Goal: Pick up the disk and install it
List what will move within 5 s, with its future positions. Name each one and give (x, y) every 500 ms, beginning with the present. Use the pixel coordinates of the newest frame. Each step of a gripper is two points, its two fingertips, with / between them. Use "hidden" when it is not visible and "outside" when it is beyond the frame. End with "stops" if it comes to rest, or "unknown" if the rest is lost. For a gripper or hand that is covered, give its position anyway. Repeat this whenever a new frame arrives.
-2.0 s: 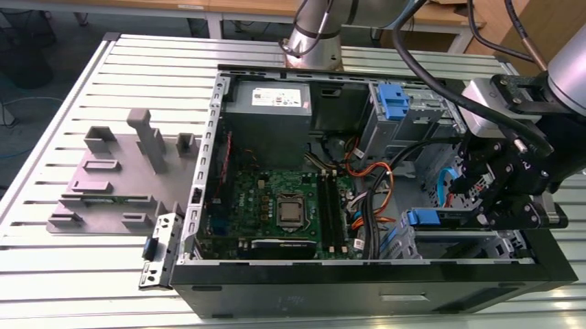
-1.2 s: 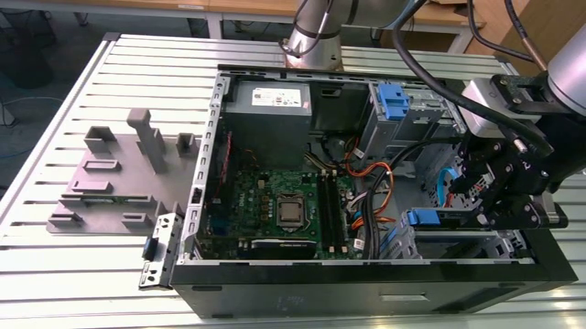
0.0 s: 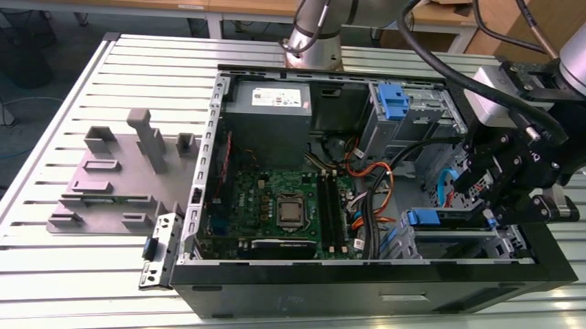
gripper: (465, 187)/(477, 216) (466, 186)/(478, 215) (465, 183)/(477, 212) (463, 180)/(475, 208) (462, 178)/(474, 206) (462, 176)/(475, 205) (465, 174)/(477, 202) stops

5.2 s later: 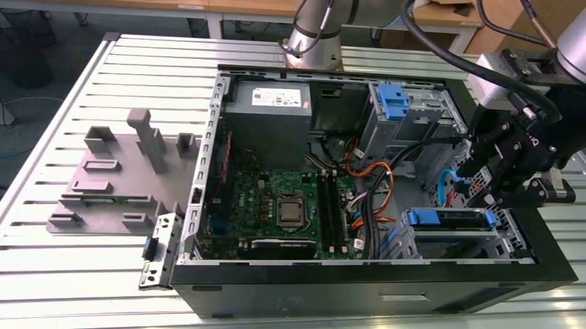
gripper: (467, 177)/(478, 204) (467, 177)/(478, 205) (467, 177)/(478, 205) (467, 177)/(478, 205) (468, 184)/(474, 198) (470, 189)/(472, 193) stops

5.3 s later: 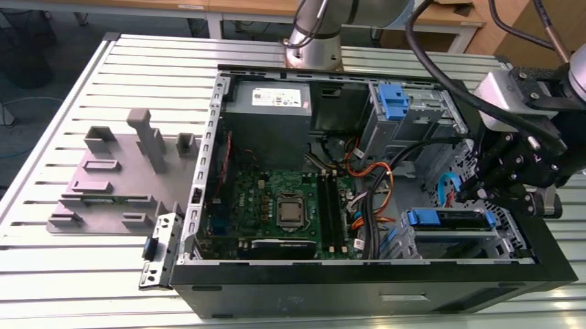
gripper: (470, 192)/(471, 196) (466, 195)/(467, 199) (464, 197)/(465, 202) (464, 198)/(465, 202) (465, 198)/(467, 203) (466, 201)/(468, 205) (468, 204)/(469, 208) stops

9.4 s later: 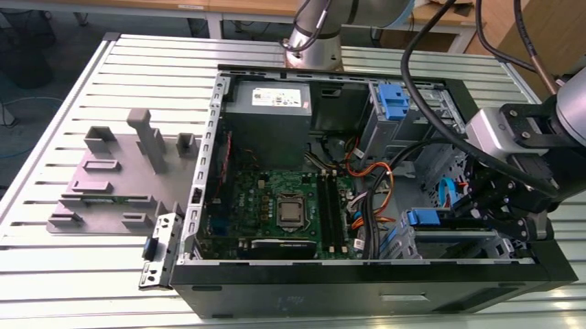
gripper: (464, 210)/(466, 214) (464, 210)/(466, 214) (462, 205)/(467, 219) (463, 205)/(468, 219) (466, 201)/(472, 215) (468, 199)/(474, 214) (468, 198)/(474, 213) (469, 198)/(474, 213) (473, 198)/(478, 213) stops

